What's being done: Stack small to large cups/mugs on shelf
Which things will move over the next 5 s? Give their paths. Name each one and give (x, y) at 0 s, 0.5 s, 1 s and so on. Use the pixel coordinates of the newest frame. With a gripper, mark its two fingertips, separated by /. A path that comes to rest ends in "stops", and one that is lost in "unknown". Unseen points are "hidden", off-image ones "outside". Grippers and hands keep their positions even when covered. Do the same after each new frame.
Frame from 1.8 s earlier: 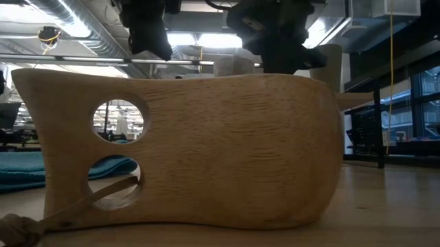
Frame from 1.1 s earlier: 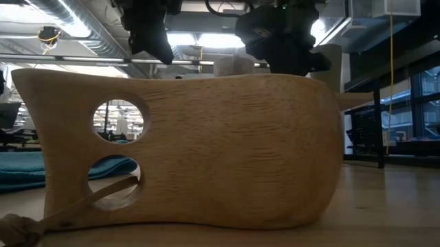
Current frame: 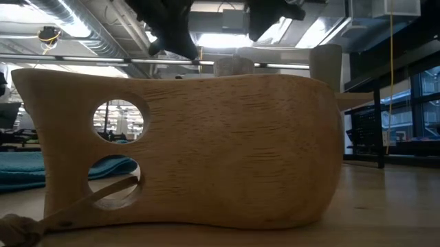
robot's left gripper: (195, 59)/(197, 57) (206, 79)/(208, 77) (214, 82)/(217, 79) (210, 86)/(212, 84) (206, 60)/(208, 57) (195, 61)/(197, 56) (183, 86)/(185, 82) (188, 83)/(191, 77) (204, 103)/(208, 97) (204, 117)/(207, 111) (210, 118)/(213, 112)
robot's right gripper: (251, 39)/(253, 41) (253, 42)/(255, 43) (254, 44)/(257, 45) (257, 46)/(260, 47) (273, 34)/(276, 36) (297, 48)/(300, 50) (312, 81)/(315, 82) (300, 95)/(303, 96) (295, 95)/(299, 95) (291, 94)/(294, 95) (296, 96)/(297, 96)

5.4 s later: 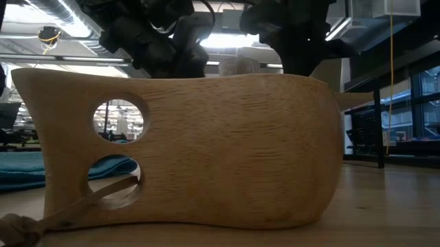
robot's left gripper: (213, 115)/(216, 109) (216, 112)/(219, 106) (215, 113)/(219, 107) (216, 113)/(219, 108) (217, 114)/(220, 108) (204, 118)/(207, 112) (209, 117)/(212, 112) (214, 115)/(218, 110) (205, 126)/(208, 122) (202, 123)/(205, 119) (202, 123)/(206, 119)
robot's right gripper: (290, 96)/(290, 96) (290, 101)/(290, 101) (283, 96)/(283, 96) (268, 88)/(268, 88) (278, 90)/(279, 91) (291, 95)/(295, 97) (274, 88)/(278, 91) (265, 82)/(269, 86) (264, 81)/(268, 85) (283, 81)/(287, 85) (280, 113)/(284, 115)

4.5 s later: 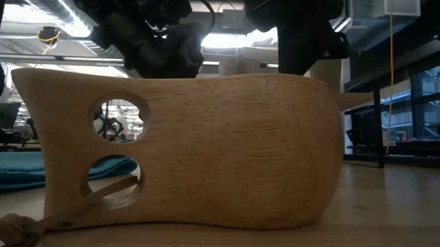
robot's left gripper: (202, 123)/(205, 119) (202, 123)/(206, 119) (204, 123)/(208, 119) (206, 123)/(210, 118) (206, 122)/(210, 118) (201, 121)/(205, 116) (200, 122)/(204, 117) (200, 121)/(204, 116) (198, 120)/(202, 115) (204, 120)/(208, 115) (189, 124)/(193, 119)
robot's right gripper: (283, 81)/(287, 85) (280, 113)/(284, 115) (255, 103)/(259, 107) (258, 105)/(263, 108) (286, 103)/(290, 105) (285, 76)/(288, 79) (267, 78)/(270, 80) (250, 64)/(260, 73) (260, 78)/(270, 86) (254, 80)/(265, 88) (262, 84)/(272, 91)

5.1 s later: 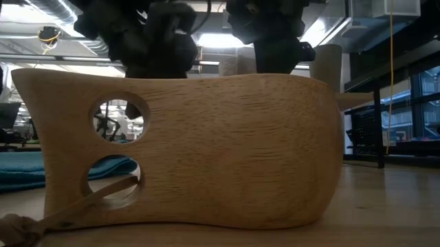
blue and white floral mug: hidden hidden hidden hidden hidden hidden hidden hidden (260, 83) (261, 57) (270, 44)
robot's left gripper: (192, 120)/(195, 114) (204, 114)/(208, 108) (197, 120)/(200, 115) (196, 120)/(200, 115) (196, 120)/(199, 115) (196, 120)/(199, 115) (196, 120)/(199, 115) (196, 120)/(199, 115) (196, 120)/(199, 115) (201, 115)/(205, 109) (205, 111)/(208, 105)
robot's right gripper: (262, 84)/(272, 91) (261, 84)/(272, 91) (265, 82)/(276, 89) (263, 99)/(274, 105) (254, 101)/(261, 105) (254, 101)/(261, 105) (257, 103)/(257, 104) (265, 104)/(265, 104) (272, 68)/(272, 68) (273, 44)/(273, 44) (281, 36)/(282, 36)

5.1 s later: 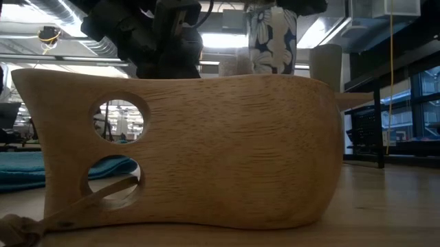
blue and white floral mug: (272, 43) (274, 48) (277, 50) (294, 54) (309, 51) (299, 54) (296, 58) (293, 62) (291, 64) stops
robot's left gripper: (205, 111)/(208, 105) (204, 112)/(208, 106) (203, 112)/(207, 107) (203, 116)/(206, 110) (205, 117)/(208, 112) (206, 117)/(210, 112) (207, 117)/(210, 111) (242, 68)/(244, 61) (245, 54)/(247, 48) (242, 57)/(244, 51) (242, 57)/(244, 51)
robot's right gripper: (282, 33)/(282, 33) (285, 38)/(285, 38) (287, 39)/(287, 39) (303, 41)/(303, 41) (317, 42)/(317, 42) (308, 43)/(309, 43) (304, 48)/(304, 48) (302, 51)/(303, 51) (299, 54)/(299, 54) (297, 56)/(299, 57) (294, 55)/(298, 57)

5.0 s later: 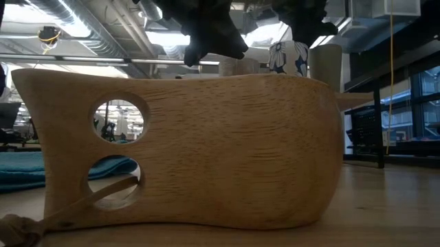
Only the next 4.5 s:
robot's left gripper: (242, 57)/(244, 51) (242, 57)/(244, 51) (262, 6)/outside (261, 6)/outside (251, 19)/(252, 14) (238, 44)/(239, 41) (257, 24)/(256, 21) (273, 49)/(273, 47) (277, 61)/(277, 59) (277, 61)/(277, 59)
robot's right gripper: (294, 55)/(298, 57) (282, 31)/(286, 34) (300, 15)/(304, 18) (306, 0)/(311, 4) (321, 26)/(326, 28) (336, 59)/(342, 60) (339, 64)/(345, 65) (340, 64)/(346, 65) (340, 66)/(346, 67) (331, 71)/(337, 71)

